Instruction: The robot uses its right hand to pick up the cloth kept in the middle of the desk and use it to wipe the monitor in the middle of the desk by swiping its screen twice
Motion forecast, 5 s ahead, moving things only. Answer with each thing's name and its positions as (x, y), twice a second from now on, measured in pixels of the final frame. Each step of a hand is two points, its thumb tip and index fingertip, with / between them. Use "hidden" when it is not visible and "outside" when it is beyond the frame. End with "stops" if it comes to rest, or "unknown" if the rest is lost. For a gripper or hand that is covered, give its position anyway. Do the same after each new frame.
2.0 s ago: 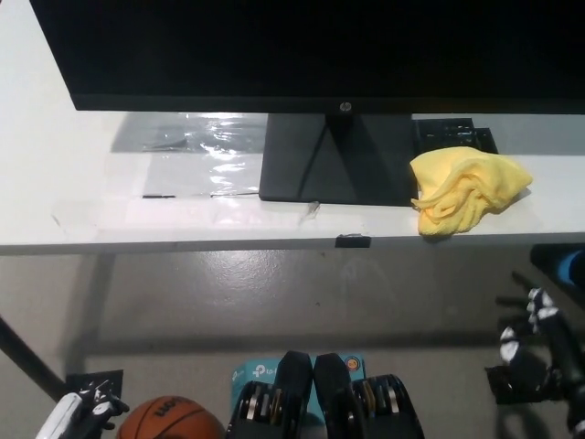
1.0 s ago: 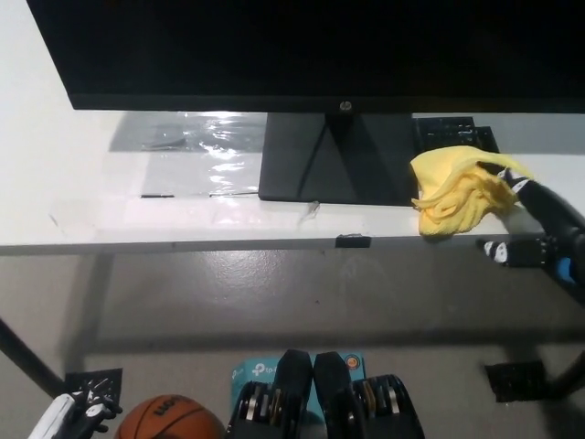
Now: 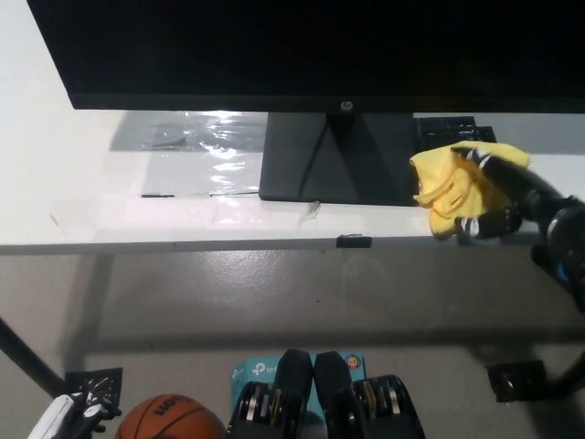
yellow cloth: (466, 182) (475, 177) (487, 177) (489, 180) (537, 171) hidden hidden (569, 35) (523, 26) (427, 37) (359, 36)
black computer monitor: (333, 69) (333, 69) (333, 69) (333, 69) (333, 69) (333, 69) (330, 69) (323, 69) (313, 68) (316, 67) (318, 67)
left robot hand: (118, 412)/(104, 385) (119, 413)/(105, 389) (120, 419)/(106, 400) (119, 422)/(104, 407) (116, 429)/(100, 413) (114, 434)/(97, 417) (113, 435)/(96, 418) (111, 437)/(93, 421) (111, 437)/(93, 423) (112, 437)/(95, 424) outside
right robot hand: (455, 223)/(452, 149) (472, 218)/(455, 173) (482, 198)/(475, 161) (484, 194)/(492, 165) (538, 177)/(550, 152) outside outside outside (521, 2)/(547, 0) (421, 20)/(449, 4) (350, 15)/(378, 2)

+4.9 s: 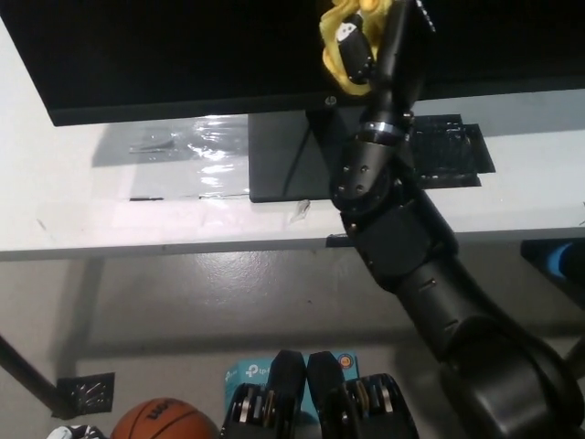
yellow cloth: (362, 37) (362, 35) (430, 38) (554, 38) (526, 38) (431, 34) (325, 30) (294, 31) (411, 108) (470, 155) (482, 173)
black computer monitor: (318, 67) (321, 67) (335, 67) (322, 67) (323, 67) (320, 67) (320, 67) (328, 67) stops
right robot hand: (353, 16)/(382, 2) (355, 16)/(382, 2) (428, 26)/(453, 5) (559, 27)/(581, 5) (533, 19)/(559, 3) (435, 12)/(460, 1) (320, 6)/(343, 0) (287, 7)/(311, 0) (412, 117)/(431, 73) (472, 157)/(484, 120) (490, 182)/(492, 139)

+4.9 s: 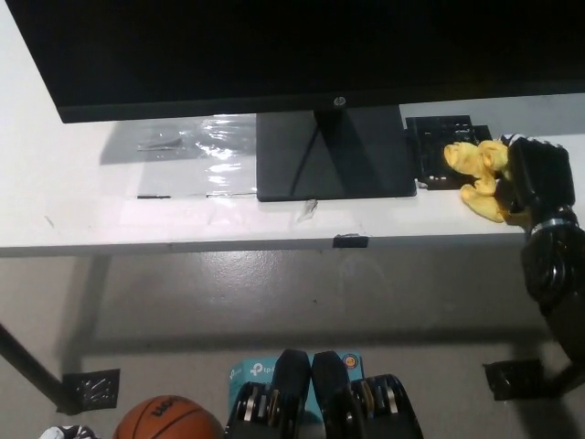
yellow cloth: (488, 176) (457, 163) (445, 174) (447, 180) (447, 185) stops
right robot hand: (499, 181)/(500, 143) (456, 187)/(459, 125) (441, 217)/(435, 157) (454, 229)/(445, 166) (475, 252)/(465, 185) (488, 305)/(482, 253) (480, 339)/(470, 308) (481, 330)/(467, 310) (483, 316)/(465, 300) (480, 316)/(461, 301) (469, 328)/(461, 297)

